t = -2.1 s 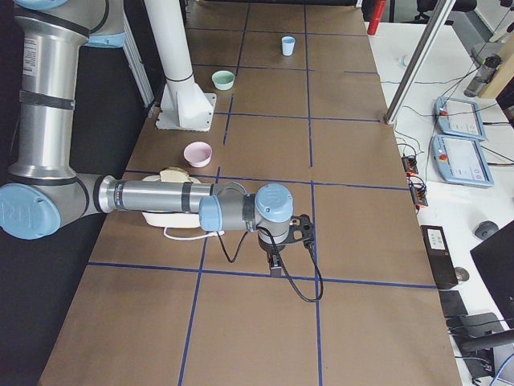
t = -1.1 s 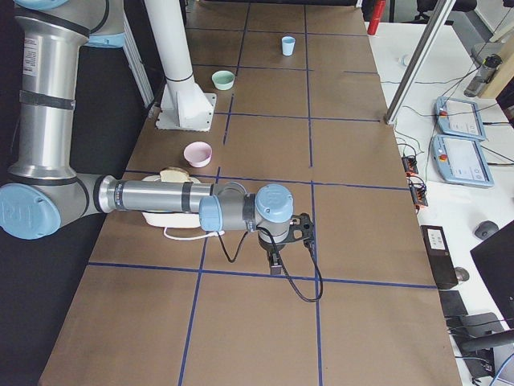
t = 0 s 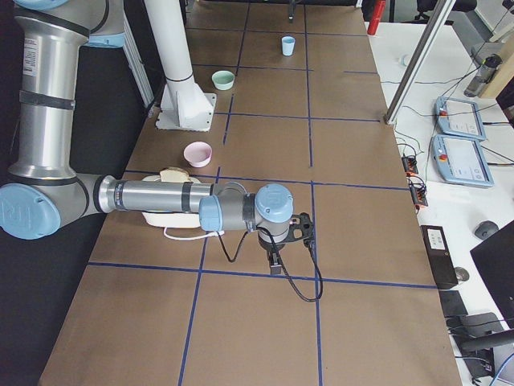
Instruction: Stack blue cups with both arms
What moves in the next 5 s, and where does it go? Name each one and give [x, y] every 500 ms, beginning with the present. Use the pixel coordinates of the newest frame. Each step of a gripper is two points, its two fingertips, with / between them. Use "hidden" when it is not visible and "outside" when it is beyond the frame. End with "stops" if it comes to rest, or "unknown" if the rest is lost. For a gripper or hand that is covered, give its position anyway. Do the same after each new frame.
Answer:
light blue cup: [288, 46] [288, 46] [288, 46] [288, 47] [293, 53] [297, 59] [297, 75] [293, 95] [291, 106] stops
left gripper: [275, 274]/[275, 265] [275, 274]/[275, 265] [275, 275]/[275, 265] [275, 275]/[275, 265] [275, 275]/[275, 265] [275, 275]/[275, 265] [275, 274]/[275, 265] [275, 274]/[275, 265] [276, 273]/[275, 264] [277, 272]/[277, 262] [281, 261]/[280, 251]
right gripper: [291, 23]/[291, 18] [289, 37]/[289, 33] [287, 40]/[287, 37] [288, 43]/[288, 41] [292, 49]/[292, 46] [296, 54]/[296, 52] [296, 70]/[296, 68] [293, 91]/[293, 88] [291, 99]/[291, 96] [292, 95]/[293, 91] [296, 69]/[296, 64]

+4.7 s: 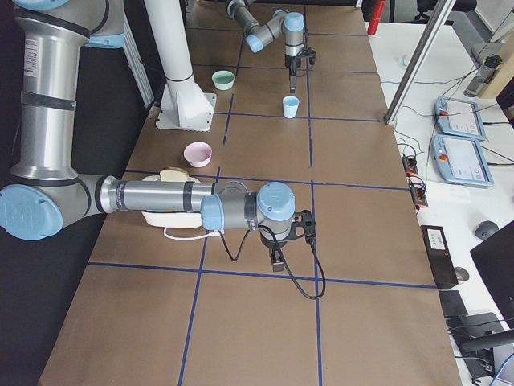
light blue cup: hidden [273, 217] [273, 217] [273, 217] [273, 217] [273, 217] [273, 217] [273, 217] [273, 217] [275, 214] [281, 197]
left gripper: [278, 271]/[277, 261] [283, 254]/[282, 244] [287, 239]/[286, 229] [291, 224]/[290, 215] [294, 213]/[292, 204] [286, 221]/[285, 212] [279, 230]/[277, 220] [276, 236]/[275, 226] [275, 237]/[275, 230] [278, 230]/[277, 226] [283, 208]/[282, 205]
right gripper: [292, 93]/[293, 88] [298, 50]/[299, 46] outside outside outside outside outside outside outside outside outside

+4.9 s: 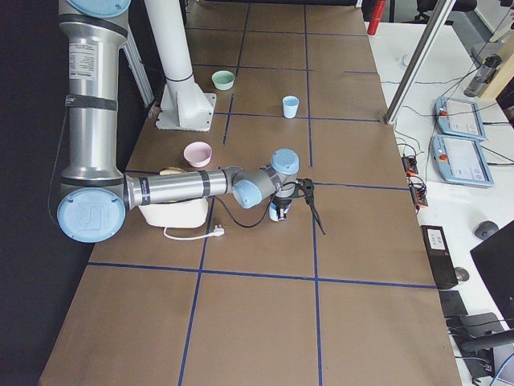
light blue cup: [279, 209] [286, 168] [293, 127] [296, 98] [294, 89] [291, 94] [291, 101] stops
left gripper: [282, 220]/[280, 217] [286, 177]/[285, 174] [291, 134]/[289, 131] [292, 103]/[290, 101] [289, 94]/[287, 92] [287, 97]/[285, 95] [287, 98]/[283, 96] [298, 112]/[294, 108] [310, 153]/[306, 150] [316, 214]/[309, 212] [281, 262]/[278, 256]

